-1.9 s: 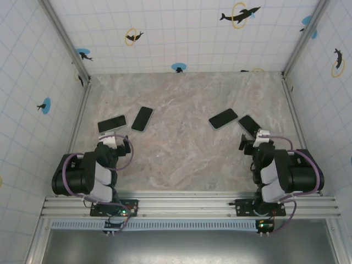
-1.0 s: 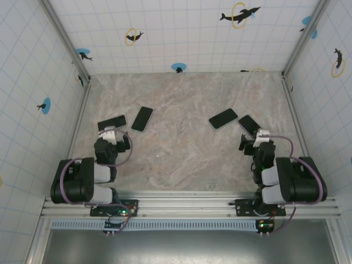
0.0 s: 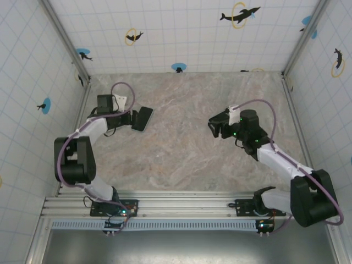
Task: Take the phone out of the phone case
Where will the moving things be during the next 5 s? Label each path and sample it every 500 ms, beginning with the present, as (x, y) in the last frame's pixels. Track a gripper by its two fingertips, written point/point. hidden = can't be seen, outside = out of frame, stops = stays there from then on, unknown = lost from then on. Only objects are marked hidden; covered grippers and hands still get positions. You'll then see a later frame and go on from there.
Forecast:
black phone: (142, 119) (142, 119) (142, 119) (141, 118) (140, 115) (143, 109) (152, 113) (155, 113) (159, 112) (163, 112) (162, 103)
light blue phone case: (142, 119) (142, 119) (142, 119) (141, 118) (140, 115) (143, 109) (152, 113) (155, 113) (159, 112) (163, 112) (162, 103)
left gripper: (128, 110)/(137, 112) (135, 109)/(145, 117) (137, 114)/(150, 120) (136, 115)/(149, 119) (134, 112)/(147, 114) (137, 107)/(150, 107) (146, 111)/(158, 110) (149, 110)/(160, 109) (150, 102)/(157, 103) (151, 95)/(154, 97) (155, 92)/(156, 97)
right gripper: (208, 124)/(225, 113) (193, 128)/(207, 112) (187, 128)/(201, 111) (186, 127)/(200, 110) (183, 123)/(192, 114) (173, 122)/(177, 119) (159, 122)/(162, 119) (158, 121)/(160, 119) (162, 120)/(164, 118) (167, 119)/(168, 117) (168, 115)/(169, 111)

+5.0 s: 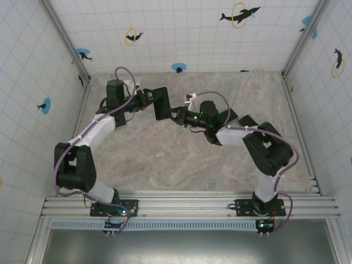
black phone: (162, 103) (163, 97) (165, 94) (163, 85) (166, 82) (166, 81) (166, 80) (166, 80) (165, 78) (166, 81) (169, 86)
light blue phone case: (162, 103) (163, 97) (165, 94) (163, 85) (166, 83) (166, 81) (166, 80) (166, 81) (165, 78) (166, 81) (169, 86)
left gripper: (155, 92)/(156, 97) (158, 87)/(159, 91) (159, 84)/(159, 86) (156, 77)/(157, 80) (158, 74)/(159, 77) (158, 73)/(159, 76) (157, 72)/(158, 75) (158, 72)/(158, 75) (157, 70)/(158, 73) (161, 71)/(161, 74) (165, 76)/(165, 78)
right gripper: (168, 115)/(169, 111) (171, 111)/(171, 105) (170, 107)/(169, 102) (169, 104)/(170, 101) (165, 103)/(167, 101) (165, 99)/(166, 96) (164, 100)/(165, 97) (164, 101)/(166, 98) (173, 102)/(176, 99) (178, 105)/(181, 99) (176, 109)/(178, 102)

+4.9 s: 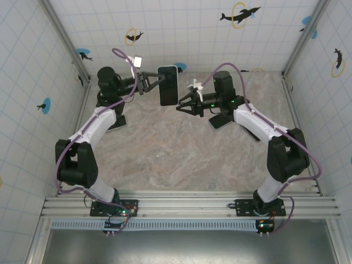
black phone: (168, 86) (172, 89) (172, 90) (172, 93) (172, 97) (172, 92) (172, 93) (172, 94) (172, 94) (173, 93) (172, 90)
light blue phone case: (168, 86) (172, 89) (172, 90) (172, 93) (172, 97) (172, 92) (172, 93) (172, 94) (172, 94) (173, 93) (172, 90)
left gripper: (164, 75)/(164, 78) (168, 79)/(168, 81) (168, 80)/(168, 83) (169, 83)/(169, 85) (170, 86)/(170, 88) (169, 82)/(169, 84) (169, 82)/(169, 85) (170, 83)/(170, 85) (170, 83)/(170, 85) (171, 81)/(171, 83) (168, 77)/(169, 80)
right gripper: (176, 108)/(179, 101) (174, 111)/(177, 106) (174, 113)/(177, 109) (176, 110)/(177, 105) (178, 108)/(179, 103) (175, 120)/(179, 111) (174, 116)/(178, 111) (175, 114)/(178, 109) (176, 112)/(178, 106) (180, 109)/(181, 99) (179, 107)/(180, 98)

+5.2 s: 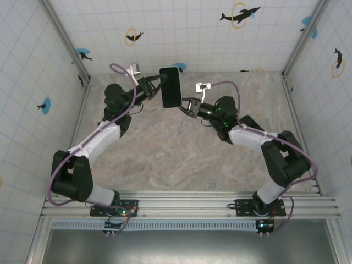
black phone: (171, 87) (172, 87) (173, 86) (174, 85) (174, 85) (174, 85) (173, 85) (173, 84) (170, 85) (158, 88) (147, 94)
light blue phone case: (171, 87) (172, 87) (174, 86) (175, 86) (175, 86) (174, 86) (173, 86) (174, 86) (177, 86) (180, 88) (182, 91)
left gripper: (166, 75)/(167, 78) (165, 78)/(166, 80) (164, 80)/(165, 82) (163, 82)/(164, 84) (167, 90)/(169, 98) (167, 94)/(172, 102) (168, 94)/(173, 101) (170, 94)/(172, 99) (166, 95)/(168, 99) (155, 98)/(157, 101) (145, 102)/(146, 105)
right gripper: (178, 107)/(179, 100) (179, 105)/(180, 98) (180, 103)/(181, 96) (181, 102)/(183, 95) (179, 101)/(182, 94) (178, 100)/(182, 94) (177, 100)/(180, 94) (176, 100)/(180, 95) (178, 100)/(181, 96) (180, 101)/(183, 97) (181, 102)/(183, 100)

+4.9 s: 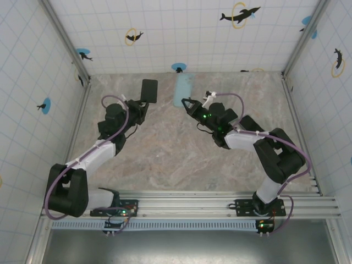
black phone: (149, 91) (140, 103) (135, 107) stops
light blue phone case: (183, 90) (177, 97) (174, 101) (170, 105) (166, 107) (166, 107) (165, 107) (163, 108) (162, 107) (157, 105) (150, 105)
left gripper: (146, 100)/(148, 103) (138, 109)/(139, 113) (134, 113)/(134, 116) (132, 111)/(132, 114) (131, 113)/(132, 116) (131, 112)/(133, 119) (130, 109)/(132, 118) (129, 108)/(130, 115) (127, 108)/(129, 114) (125, 106)/(128, 110) (124, 107)/(127, 111)
right gripper: (182, 101)/(184, 98) (177, 107)/(178, 104) (174, 112)/(175, 109) (169, 114)/(171, 112) (166, 116)/(168, 114) (166, 116)/(167, 114) (165, 116)/(166, 114) (164, 116)/(165, 113) (162, 114)/(163, 112) (156, 114)/(157, 111) (149, 112)/(151, 109)

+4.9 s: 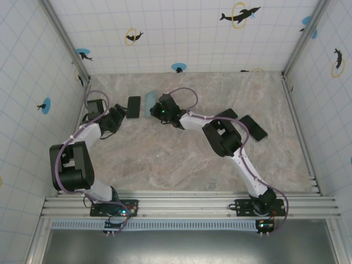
left gripper: (124, 107)/(127, 111) (124, 108)/(127, 112) (121, 107)/(126, 112) (119, 112)/(113, 132) (117, 110)/(108, 134) (113, 108)/(107, 132) (110, 108)/(106, 131) (109, 110)/(106, 134) (109, 113)/(106, 137) stops
right gripper: (150, 112)/(151, 109) (146, 112)/(148, 109) (147, 111)/(150, 105) (148, 104)/(150, 100) (168, 111)/(170, 107) (185, 117)/(187, 113) (196, 120)/(198, 117) stops

